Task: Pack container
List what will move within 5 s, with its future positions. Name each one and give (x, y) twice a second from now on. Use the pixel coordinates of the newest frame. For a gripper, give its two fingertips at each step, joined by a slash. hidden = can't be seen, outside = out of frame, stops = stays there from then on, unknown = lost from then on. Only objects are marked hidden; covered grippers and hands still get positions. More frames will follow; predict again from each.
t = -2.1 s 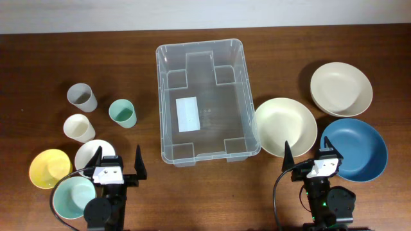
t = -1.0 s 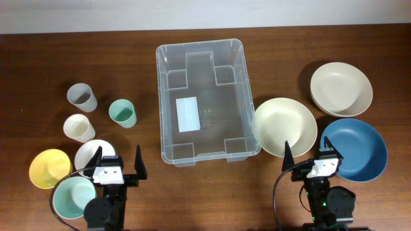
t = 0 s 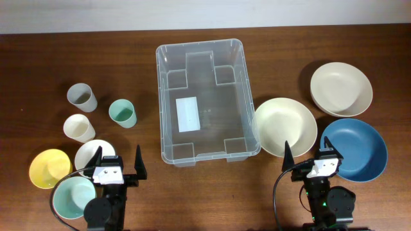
cream bowl: (286, 127) (286, 127) (286, 127) (286, 127) (286, 127) (286, 127) (284, 127) (281, 127) (279, 121) (277, 115) (277, 110)
robot's left gripper: (102, 147)/(138, 146) (101, 150)/(136, 148) (92, 134)/(130, 131) (101, 119)/(138, 118) stops
robot's right gripper: (287, 142)/(321, 138) (286, 145)/(318, 143) (291, 131)/(326, 130) (291, 117)/(325, 117) (296, 123)/(324, 127) (290, 124)/(316, 127) (291, 128)/(312, 130) (299, 128)/(305, 129) (301, 127)/(301, 127) (307, 107)/(307, 107) (320, 90)/(320, 90)

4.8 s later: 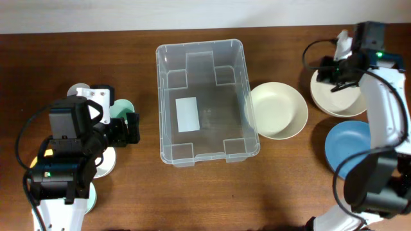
beige bowl: (341, 89) (341, 89) (341, 89) (341, 89) (341, 89) (344, 91) (349, 94) (353, 93) (347, 61) (260, 49) (202, 73)
blue bowl: (358, 152) (358, 152) (358, 152) (358, 152) (358, 152) (359, 152) (359, 155) (359, 161) stops
robot's right gripper: (322, 73)/(322, 73) (318, 114)/(318, 114) (325, 89)/(337, 90) (319, 70)/(342, 75) (302, 77)/(331, 86) (308, 87)/(333, 97) (316, 90)/(322, 93) (324, 86)/(324, 86) (326, 66)/(326, 66) (220, 62)/(220, 62) (192, 107)/(192, 107)

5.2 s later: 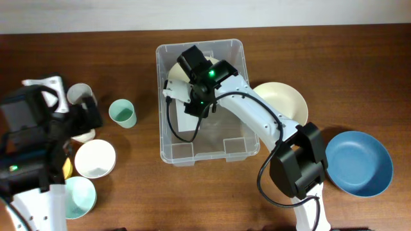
cream bowl: (277, 110) (277, 110) (277, 110) (277, 110) (277, 110) (276, 110) (276, 109) (281, 96) (272, 63) (201, 66) (198, 81)
robot's right gripper: (189, 107)/(189, 107) (194, 107)/(196, 100) (279, 56)/(301, 60) (300, 95)/(322, 105) (287, 110)/(302, 116) (292, 114)/(304, 120) (297, 119)/(297, 119) (301, 112)/(301, 112) (303, 60)/(303, 60) (224, 66)/(224, 66) (225, 78)/(228, 78)

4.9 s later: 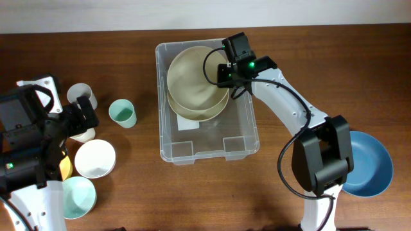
cream bowl: (198, 78) (197, 93) stops
blue bowl: (359, 164) (359, 164) (359, 164) (359, 164) (358, 164) (363, 156) (280, 59) (207, 69) (197, 88) stops
robot's right gripper: (226, 78)/(227, 78) (246, 67)/(262, 66) (337, 91)/(369, 110) (317, 131)/(341, 149) (327, 140)/(333, 145) (334, 133)/(334, 133) (257, 61)/(257, 61) (190, 106)/(190, 106) (196, 106)/(196, 101) (202, 105)/(205, 97) (300, 66)/(334, 73)

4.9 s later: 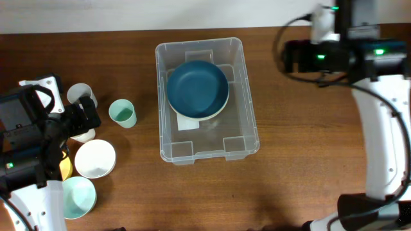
green cup: (123, 114) (123, 114) (123, 114) (119, 114) (122, 103) (125, 92) (153, 97) (198, 113) (227, 126) (230, 130) (231, 132)
robot's left gripper: (55, 115)/(93, 103) (93, 97)/(130, 94) (109, 99)/(141, 94) (128, 118)/(151, 114) (139, 111)/(139, 111) (138, 105)/(139, 105) (193, 84)/(194, 84) (235, 117)/(236, 117) (240, 129)/(241, 129) (244, 130)/(245, 130) (243, 134)/(248, 134)
robot's right gripper: (284, 59)/(318, 59) (322, 105)/(356, 120) (303, 145)/(335, 157) stops

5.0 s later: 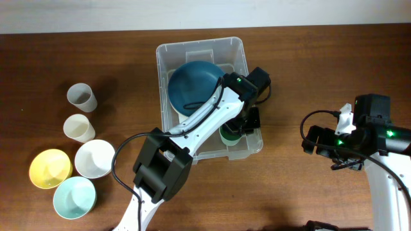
green cup: (231, 132) (221, 126) (227, 126) (226, 127) stops
grey cup: (82, 98) (82, 98) (82, 98) (82, 98) (82, 98) (85, 94) (97, 76) (165, 80) (219, 103) (226, 121) (225, 126)
robot's left gripper: (243, 134)/(248, 134) (215, 106)/(221, 105) (144, 77)/(153, 73) (95, 89)/(110, 80) (71, 87)/(91, 77) (96, 100)/(104, 97) (99, 88)/(99, 88) (182, 71)/(183, 71) (237, 112)/(237, 112) (232, 125)/(241, 128) (146, 89)/(172, 86)

